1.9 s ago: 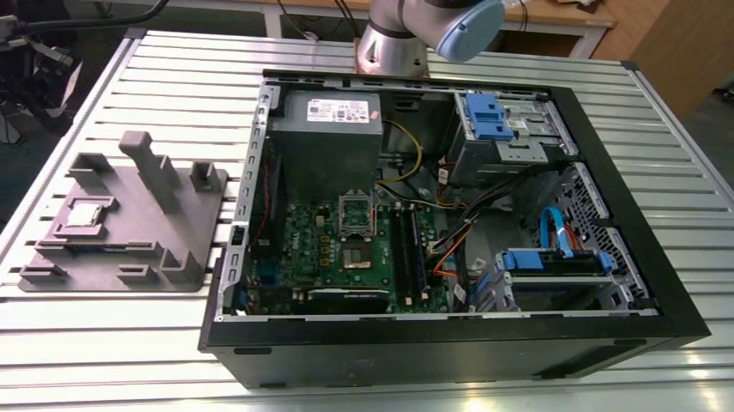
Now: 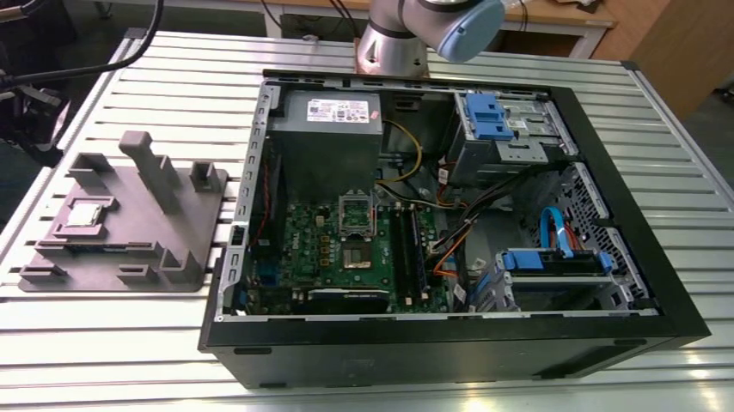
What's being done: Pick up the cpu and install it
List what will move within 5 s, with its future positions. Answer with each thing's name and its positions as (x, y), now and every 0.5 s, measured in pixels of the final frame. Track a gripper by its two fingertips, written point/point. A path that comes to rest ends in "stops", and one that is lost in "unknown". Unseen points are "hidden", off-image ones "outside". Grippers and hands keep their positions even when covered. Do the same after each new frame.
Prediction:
gripper: (57, 171)/(57, 171) (59, 176)/(59, 176) (61, 180)/(61, 180) (61, 184)/(61, 184) (62, 187)/(62, 187) (63, 188)/(63, 188) (63, 189)/(63, 189) (65, 191)/(64, 191) (65, 195)/(65, 195) (66, 200)/(66, 200) (69, 204)/(69, 204)

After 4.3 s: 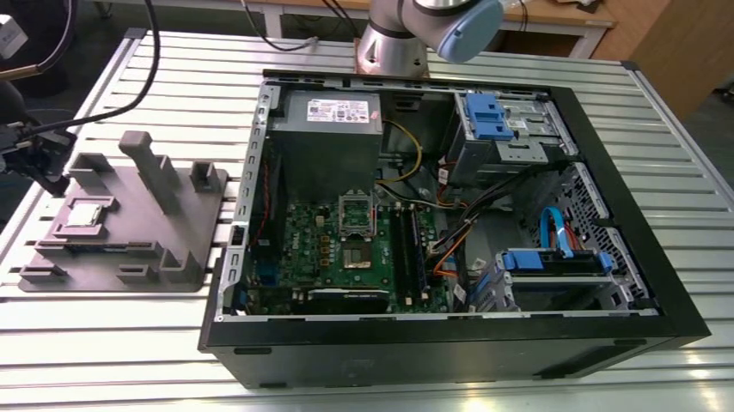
gripper: (65, 198)/(65, 198) (68, 203)/(68, 203) (71, 206)/(70, 206) (73, 208)/(73, 208) (74, 209)/(74, 209) (74, 209)/(74, 209) (74, 209)/(73, 209) (81, 209)/(66, 209) (88, 209)/(59, 208) (95, 208)/(48, 206) (97, 210)/(51, 208)

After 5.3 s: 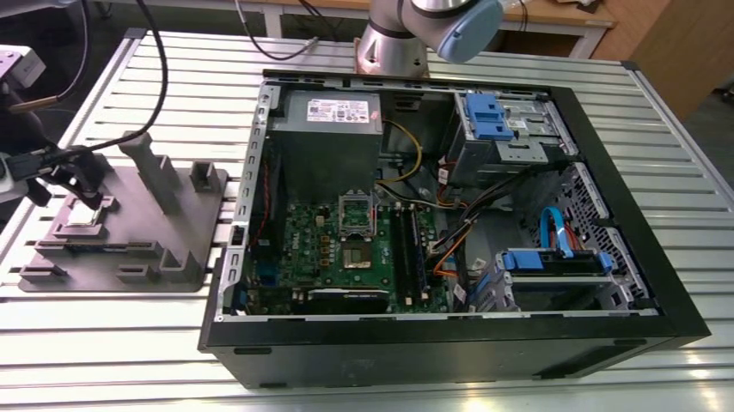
gripper: (99, 212)/(53, 211) (103, 216)/(57, 214) (105, 218)/(59, 218) (108, 221)/(62, 221) (109, 222)/(64, 222) (110, 223)/(66, 223) (112, 225)/(68, 225) (112, 225)/(68, 225) (112, 225)/(68, 225) (110, 225)/(71, 225) (108, 226)/(74, 226)

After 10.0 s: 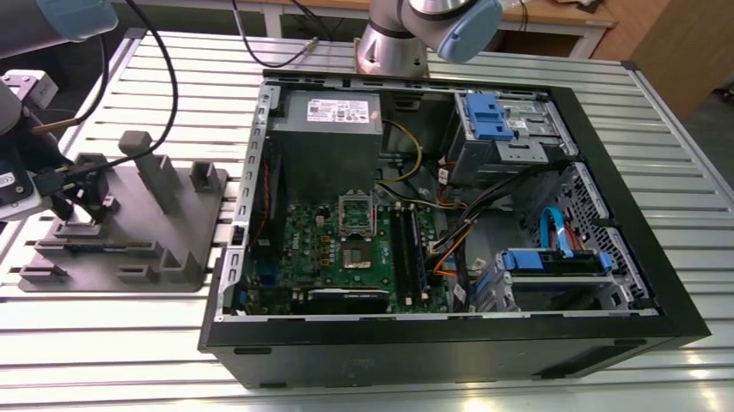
silver square CPU chip: (83, 214) (83, 214) (82, 213) (80, 212) (76, 209) (72, 205) (68, 201) (63, 196) (58, 190) (52, 185) (43, 176)
gripper: (104, 224)/(76, 224) (104, 224)/(76, 224) (104, 224)/(76, 224) (102, 222)/(74, 222) (99, 219)/(71, 219) (96, 215)/(67, 215) (92, 211)/(63, 211) (88, 206)/(58, 206) (83, 201)/(53, 200) (77, 195)/(47, 195) (69, 186)/(38, 186)

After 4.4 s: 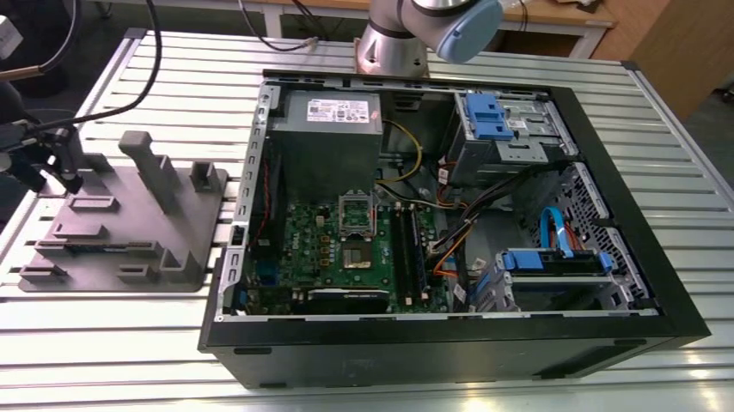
silver square CPU chip: (54, 187) (45, 178) (36, 170) (29, 161) (22, 153) (21, 153) (21, 152) hidden hidden hidden hidden
gripper: (79, 196)/(48, 196) (71, 188)/(40, 188) (63, 178)/(30, 178) (59, 174)/(26, 174) (51, 165)/(17, 165) (51, 165)/(17, 165) (50, 164)/(16, 164) (43, 156)/(8, 156) (32, 144)/outside (24, 135)/outside (22, 133)/outside

